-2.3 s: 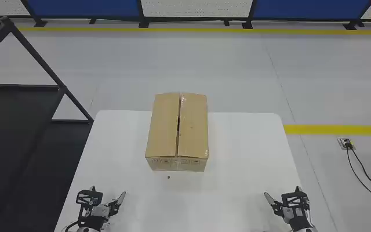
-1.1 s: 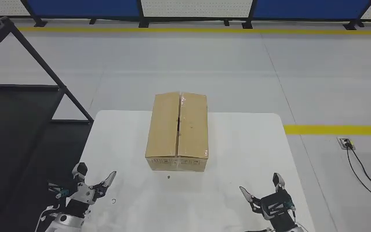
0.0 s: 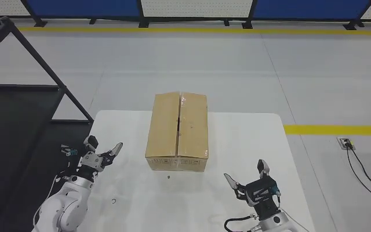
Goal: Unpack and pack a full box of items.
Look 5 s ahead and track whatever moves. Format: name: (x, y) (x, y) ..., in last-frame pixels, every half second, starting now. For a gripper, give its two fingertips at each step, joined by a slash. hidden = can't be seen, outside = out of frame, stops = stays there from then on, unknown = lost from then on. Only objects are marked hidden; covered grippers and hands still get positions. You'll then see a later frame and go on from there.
brown cardboard box: (177, 133) (177, 133) (177, 133) (179, 133) (182, 134) (185, 134) (187, 134) stops
robot's left gripper: (91, 137)/(123, 144) (103, 133)/(135, 142) (118, 135)/(147, 147) (124, 134)/(153, 149) (130, 135)/(158, 151) (137, 136)/(164, 154) (147, 139)/(173, 160) (150, 138)/(175, 160) (104, 130)/(134, 141) stops
robot's right gripper: (222, 177)/(261, 160) (208, 177)/(245, 158) (210, 171)/(247, 154) (201, 173)/(233, 151) (197, 174)/(226, 151) (195, 165)/(216, 143) (198, 163)/(219, 142) (207, 165)/(231, 145) (210, 162)/(233, 142) (211, 153)/(232, 134) (208, 149)/(225, 133)

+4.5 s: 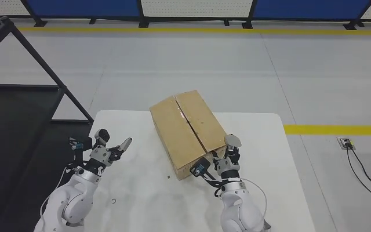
brown cardboard box: (189, 134) (189, 134) (190, 134) (191, 138) (191, 146) (192, 151) (192, 155) stops
robot's left gripper: (103, 130)/(132, 140) (103, 130)/(132, 140) (103, 130)/(132, 140) (103, 130)/(132, 140) (97, 130)/(127, 138) (93, 130)/(124, 135) (99, 125)/(129, 133) (98, 125)/(129, 133) (100, 118)/(132, 128) (98, 116)/(130, 126) (118, 111)/(144, 129)
robot's right gripper: (211, 153)/(232, 134) (208, 149)/(225, 133) (214, 139)/(215, 139) (219, 143)/(219, 143) (222, 151)/(222, 151) (228, 156)/(229, 156) (224, 160)/(225, 160) (219, 170)/(236, 156) (232, 182)/(264, 167) (231, 182)/(262, 165) (230, 189)/(261, 172)

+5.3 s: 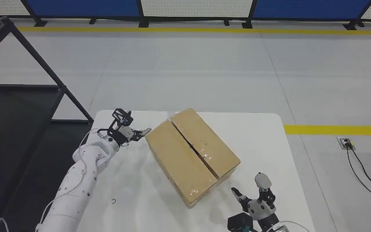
brown cardboard box: (192, 157) (192, 157) (195, 160) (197, 163) (198, 164) (198, 165) stops
robot's left gripper: (128, 111)/(152, 131) (131, 116)/(152, 138) (134, 120)/(154, 144) (137, 127)/(155, 153) (139, 128)/(157, 156) (137, 127)/(156, 154) (136, 131)/(156, 158) (133, 137)/(153, 164) (135, 139)/(154, 169) (143, 145)/(158, 178) (122, 136)/(144, 163)
robot's right gripper: (231, 190)/(261, 174) (238, 180)/(268, 163) (238, 178)/(269, 161) (237, 173)/(270, 158) (249, 184)/(286, 170) (252, 214)/(288, 195) (242, 190)/(276, 173) (240, 182)/(275, 167) (244, 175)/(282, 164) (244, 171)/(281, 160) (238, 169)/(274, 157)

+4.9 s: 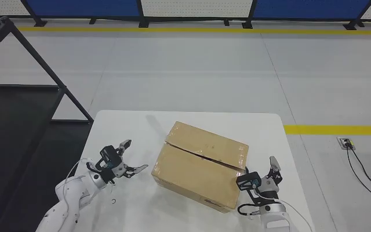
brown cardboard box: (201, 166) (196, 166) (191, 165) (188, 164) (188, 164) (191, 165) (192, 165) (193, 166) (193, 166) (194, 166) (192, 164)
robot's left gripper: (128, 138)/(148, 168) (113, 136)/(139, 157) (118, 137)/(142, 159) (118, 137)/(142, 159) (126, 140)/(147, 165) (133, 141)/(153, 169) (135, 142)/(154, 170) (139, 147)/(157, 177) (125, 142)/(147, 169) (122, 143)/(145, 170) (120, 143)/(143, 169)
robot's right gripper: (240, 169)/(276, 157) (232, 169)/(268, 155) (227, 169)/(261, 155) (220, 168)/(254, 153) (240, 182)/(276, 167) (242, 211)/(271, 185) (239, 215)/(265, 186) (237, 221)/(261, 189) (226, 219)/(247, 185) (222, 209)/(246, 178) (219, 203)/(243, 172)

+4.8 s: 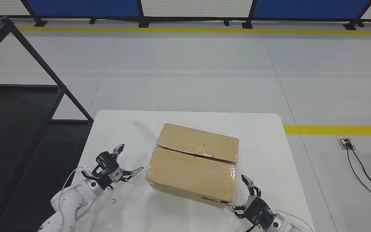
brown cardboard box: (192, 165) (192, 161) (192, 159) (193, 158) stops
robot's left gripper: (121, 143)/(144, 169) (120, 143)/(143, 170) (119, 144)/(142, 170) (119, 145)/(142, 171) (118, 145)/(141, 171) (109, 141)/(136, 164) (109, 129)/(131, 152) (110, 128)/(132, 151) (125, 123)/(142, 146) (128, 117)/(145, 137) (114, 114)/(136, 130)
robot's right gripper: (220, 206)/(243, 174) (218, 199)/(243, 169) (220, 194)/(246, 165) (221, 190)/(248, 163) (224, 186)/(251, 160) (238, 191)/(269, 166) (250, 199)/(283, 175) stops

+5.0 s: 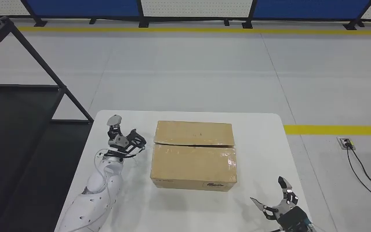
robot's left gripper: (114, 114)/(136, 130) (95, 124)/(123, 135) (77, 134)/(110, 140) (64, 138)/(101, 141) (57, 147)/(94, 149) (59, 151)/(94, 157) (59, 151)/(94, 157) (67, 146)/(96, 158) (58, 148)/(87, 159) (43, 155)/(76, 162) (35, 151)/(73, 155)

